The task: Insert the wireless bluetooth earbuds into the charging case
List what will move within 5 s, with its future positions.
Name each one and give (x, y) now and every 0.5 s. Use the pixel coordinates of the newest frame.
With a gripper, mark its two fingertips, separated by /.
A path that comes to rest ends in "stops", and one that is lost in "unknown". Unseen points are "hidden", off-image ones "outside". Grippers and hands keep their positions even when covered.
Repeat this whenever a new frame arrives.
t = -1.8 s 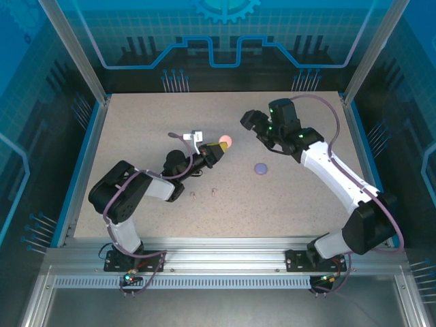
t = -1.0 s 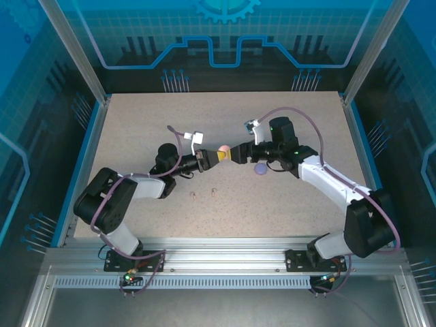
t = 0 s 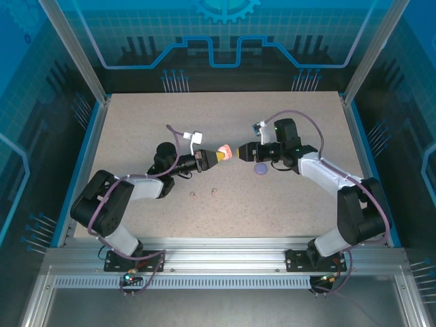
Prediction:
pink charging case: (225, 152) (224, 152) (224, 152) (224, 152) (224, 153) (223, 150) (224, 148) (227, 143) (222, 145) (217, 147) (216, 148)
robot's left gripper: (222, 155)/(223, 155) (222, 155)/(223, 155) (222, 155)/(223, 155) (222, 155)/(223, 155) (222, 155)/(223, 156) (221, 153)/(222, 154) (216, 149)/(219, 150) (205, 135)/(212, 140) (209, 137)/(214, 143) (212, 145)/(216, 150) (215, 151)/(218, 155)
robot's right gripper: (237, 152)/(244, 152) (230, 155)/(236, 154) (228, 152)/(233, 151) (227, 152)/(230, 151) (228, 155)/(232, 154) (227, 152)/(228, 152) (228, 150)/(228, 150) (233, 142)/(233, 142) (230, 143)/(230, 143) (222, 146)/(222, 145) (221, 146)/(221, 146)

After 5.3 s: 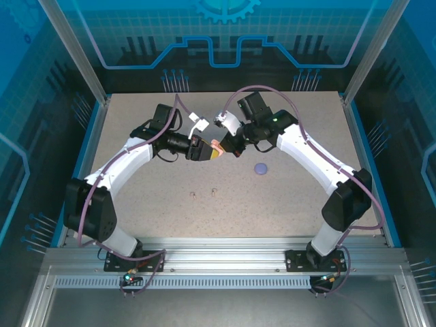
pink charging case: (216, 148) (216, 147) (215, 146) (215, 145) (209, 143) (195, 138) (177, 130) (160, 122) (155, 120) stops
robot's left gripper: (216, 152)/(218, 155) (216, 151)/(218, 153) (216, 150)/(219, 152) (216, 149)/(218, 150) (213, 149)/(214, 150) (196, 140)/(198, 142) (176, 129)/(179, 130) (160, 122)/(164, 122) (156, 122)/(159, 122) stops
robot's right gripper: (221, 146)/(221, 145) (221, 145)/(221, 144) (221, 144)/(221, 144) (221, 143)/(222, 143) (221, 139)/(226, 133) (228, 143)/(238, 139) (203, 186)/(214, 181) (191, 193)/(201, 189) (188, 197)/(197, 193) stops

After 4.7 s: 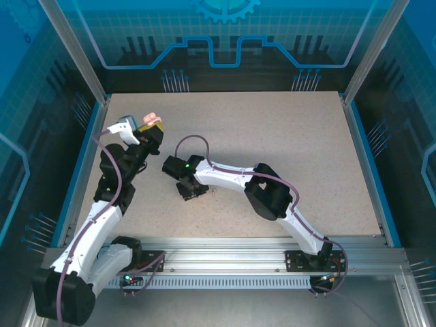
pink charging case: (152, 121) (153, 121) (155, 122) (171, 127) (196, 136) (201, 135) (205, 135) (209, 135) stops
pink earbud: (193, 196) (193, 196) (193, 196) hidden hidden hidden hidden hidden hidden hidden (208, 134)
robot's left gripper: (155, 123)/(158, 123) (155, 124)/(158, 123) (157, 125)/(160, 125) (170, 128)/(173, 130) (199, 138)/(202, 142) (208, 138)/(211, 142) (209, 136)/(213, 140) stops
robot's right gripper: (189, 196)/(197, 193) (192, 194)/(196, 193) (196, 186)/(198, 185) (218, 141)/(220, 140) (222, 119)/(225, 118) (216, 126)/(219, 124) (208, 133)/(211, 131) (206, 134)/(209, 132) (207, 132)/(209, 131) (210, 133)/(212, 132) (209, 136)/(210, 135)

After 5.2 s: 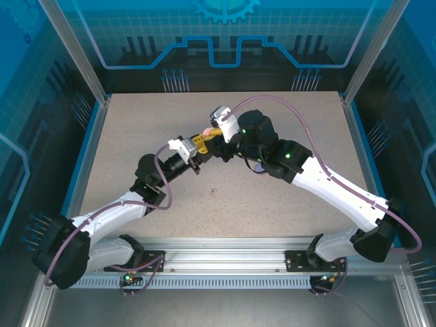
pink charging case: (210, 136) (207, 133) (201, 131) (194, 130) (188, 129) (185, 128) stops
pink earbud: (208, 134) (205, 132) (199, 131) (192, 130) (186, 129) (183, 128) stops
robot's left gripper: (211, 137)/(215, 142) (210, 136)/(214, 140) (202, 132)/(206, 136) (192, 130)/(197, 134) (188, 130)/(193, 133) (187, 130)/(191, 133) stops
robot's right gripper: (206, 139)/(212, 133) (233, 119)/(250, 113) (238, 157)/(253, 158) (215, 184)/(229, 184) (210, 187)/(222, 188) (212, 189)/(221, 190) (213, 189)/(220, 190) (211, 190)/(220, 190) (212, 191)/(219, 192) (214, 191)/(218, 191) (220, 182)/(224, 182)

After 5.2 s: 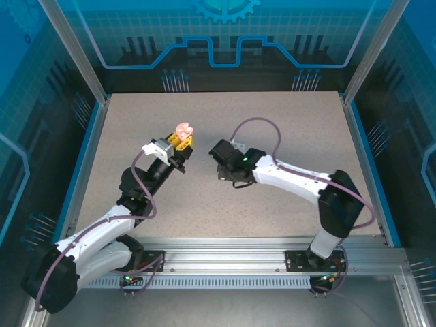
pink charging case: (184, 131) (192, 136) (200, 141) (204, 142) (204, 141) (204, 141) (205, 141) (207, 141) (210, 143) (214, 144) (217, 145)
pink earbud: (182, 131) (190, 136) (198, 140) (202, 141) (202, 141) (202, 140) (203, 140) (204, 140) (208, 142) (212, 143) (215, 144)
pink earbud: hidden hidden hidden hidden hidden hidden hidden (209, 142) (213, 144) (216, 146) (220, 147)
robot's left gripper: (186, 133)/(190, 136) (195, 139)/(199, 143) (204, 145)/(208, 149) (206, 143)/(209, 147) (206, 142)/(209, 146) (206, 142)/(210, 146) (207, 142)/(210, 146) (207, 142)/(210, 146) (207, 142)/(210, 146) (210, 144)/(213, 148) (218, 147)/(221, 151)
robot's right gripper: (227, 170)/(230, 171) (233, 132)/(237, 132) (218, 123)/(222, 122) (211, 132)/(215, 130) (207, 135)/(211, 133) (207, 135)/(210, 134) (208, 137)/(211, 135) (206, 138)/(216, 133) (221, 117)/(236, 113) (210, 116)/(224, 114) (202, 120)/(213, 117)

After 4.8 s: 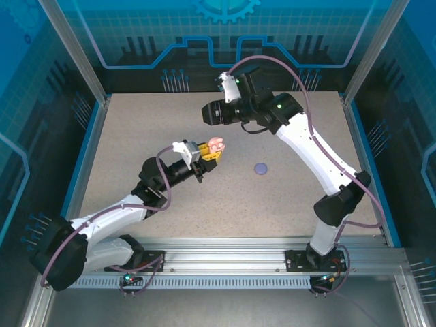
pink charging case: (216, 145) (218, 145) (220, 146) (221, 150) (219, 153) (223, 168) (228, 169) (228, 169) (223, 171) stops
robot's left gripper: (217, 147)/(220, 151) (219, 147)/(222, 151) (220, 146)/(223, 151) (221, 148)/(224, 152) (219, 153)/(222, 156) (222, 170)/(225, 172) (227, 172)/(230, 173) (226, 172)/(229, 172) (217, 168)/(225, 169) (191, 147)/(211, 149) (152, 143)/(176, 147)
robot's right gripper: (204, 115)/(216, 113) (202, 125)/(213, 123) (205, 131)/(213, 129) (219, 139)/(227, 137) (251, 131)/(265, 132) (253, 145)/(266, 147) (254, 144)/(267, 145) (254, 144)/(268, 145) (256, 144)/(270, 145) (264, 138)/(288, 141) (294, 141)/(320, 145)

